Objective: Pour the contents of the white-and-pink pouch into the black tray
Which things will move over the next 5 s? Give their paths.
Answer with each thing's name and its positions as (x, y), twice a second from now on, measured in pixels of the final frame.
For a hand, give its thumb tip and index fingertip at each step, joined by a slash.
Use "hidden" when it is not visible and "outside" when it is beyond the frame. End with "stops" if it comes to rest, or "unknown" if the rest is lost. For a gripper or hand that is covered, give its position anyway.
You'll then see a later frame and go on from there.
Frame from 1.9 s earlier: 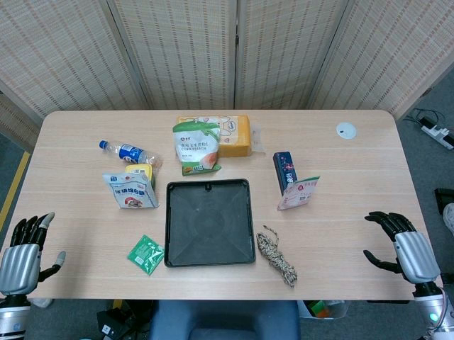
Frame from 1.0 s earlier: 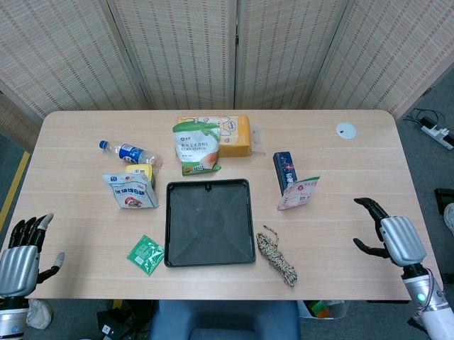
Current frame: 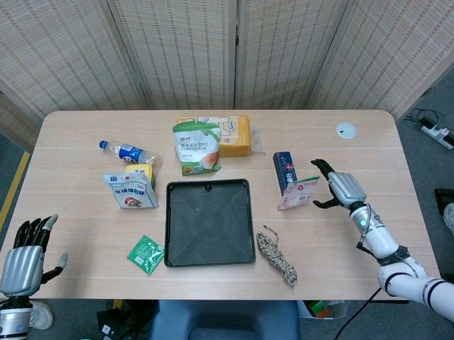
white-and-pink pouch: (297, 193) (294, 195) (289, 195) (281, 194) (260, 198) (260, 208) (260, 208) (260, 208) (260, 208) (255, 209) (254, 209)
left robot hand: (66, 255)/(56, 216) (65, 255)/(56, 215) (62, 255)/(52, 216) (60, 256)/(49, 217) (56, 258)/(45, 219) (57, 258)/(47, 220) (57, 258)/(47, 220) (58, 258)/(48, 220) (57, 259)/(47, 220) stops
right robot hand: (314, 202)/(311, 161) (299, 200)/(297, 174) (293, 193)/(295, 178) (282, 189)/(287, 181) (263, 197)/(267, 192) (260, 205)/(257, 184) (276, 214)/(275, 184) (281, 220)/(278, 185) (271, 220)/(266, 187) (264, 220)/(257, 191) (264, 220)/(255, 190)

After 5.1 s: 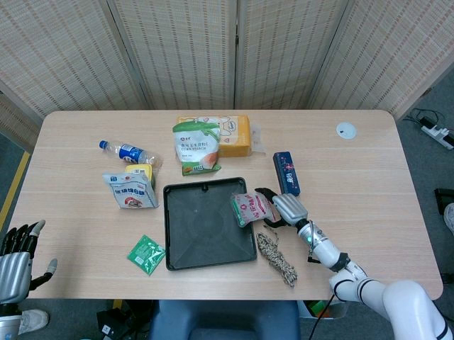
white-and-pink pouch: (254, 208) (254, 209) (253, 209) (255, 202) (255, 201) (249, 218) (248, 225) (245, 222) (245, 219) (245, 216) (240, 214)
right robot hand: (265, 220)/(255, 190) (264, 220)/(255, 191) (265, 219)/(256, 196) (267, 212)/(262, 193) (266, 211)/(262, 192) (264, 223)/(255, 207) (264, 225)/(253, 210) (263, 218)/(250, 203) (262, 214)/(247, 200) (261, 212)/(246, 196) (257, 210)/(244, 195)

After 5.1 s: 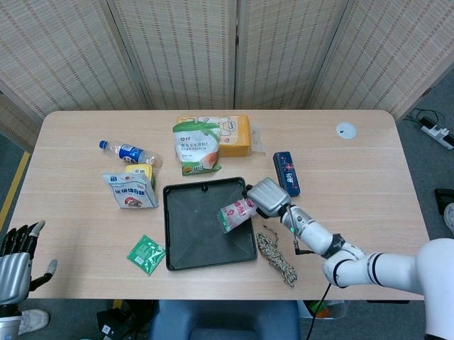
white-and-pink pouch: (239, 213) (249, 202) (262, 195) (266, 194) (270, 212) (259, 210) (259, 210) (259, 212) stops
left robot hand: (55, 261)/(43, 222) (60, 260)/(49, 221) (62, 259)/(52, 220) stops
right robot hand: (257, 210)/(244, 195) (262, 206)/(255, 190) (272, 205)/(269, 188) (279, 200)/(274, 188) (281, 206)/(277, 196) (274, 209)/(270, 197) (272, 209)/(267, 191) (270, 207)/(262, 191) (265, 206)/(252, 193) (269, 204)/(255, 187) (292, 200)/(280, 175)

